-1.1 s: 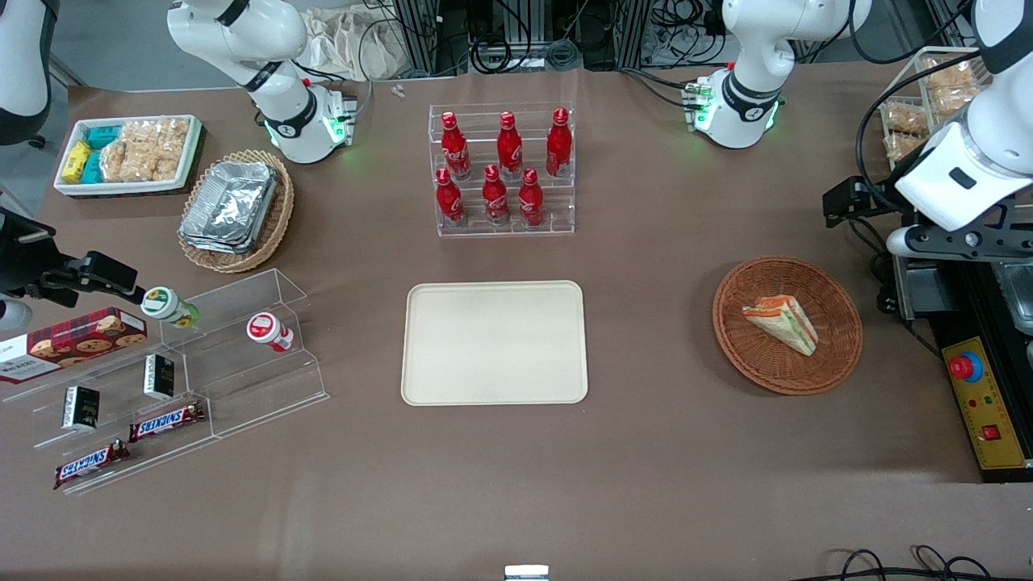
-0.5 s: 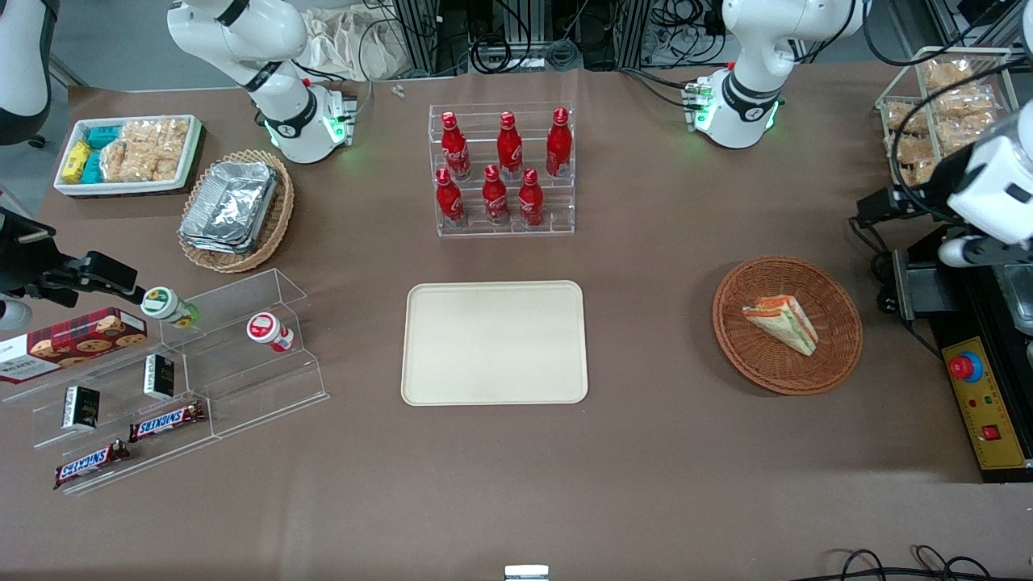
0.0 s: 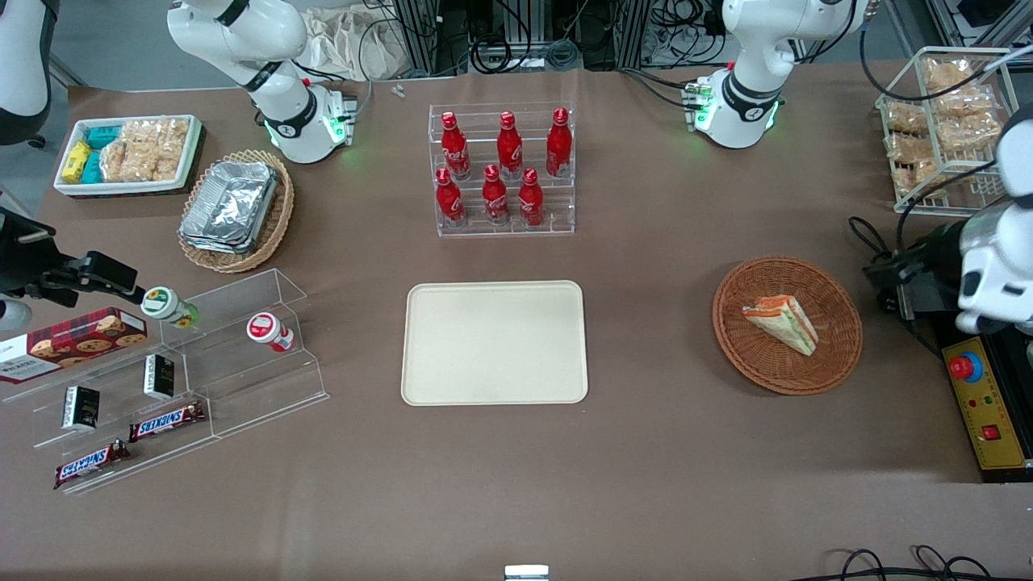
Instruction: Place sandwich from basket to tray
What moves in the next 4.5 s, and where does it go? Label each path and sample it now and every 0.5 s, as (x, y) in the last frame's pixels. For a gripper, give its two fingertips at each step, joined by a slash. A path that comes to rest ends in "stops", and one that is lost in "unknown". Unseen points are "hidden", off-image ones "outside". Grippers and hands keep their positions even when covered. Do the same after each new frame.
triangular sandwich: (783, 321) (783, 321) (783, 321) (791, 315) (777, 277) (626, 286) (572, 323) (564, 332) stops
gripper: (868, 274)/(917, 246) (813, 319)/(839, 282) (774, 332)/(795, 296) (783, 324)/(793, 308) (776, 271)/(785, 265) (612, 266)/(623, 265) (564, 307)/(572, 308) (550, 329)/(574, 329) (604, 299)/(655, 287) (750, 261)/(812, 254)

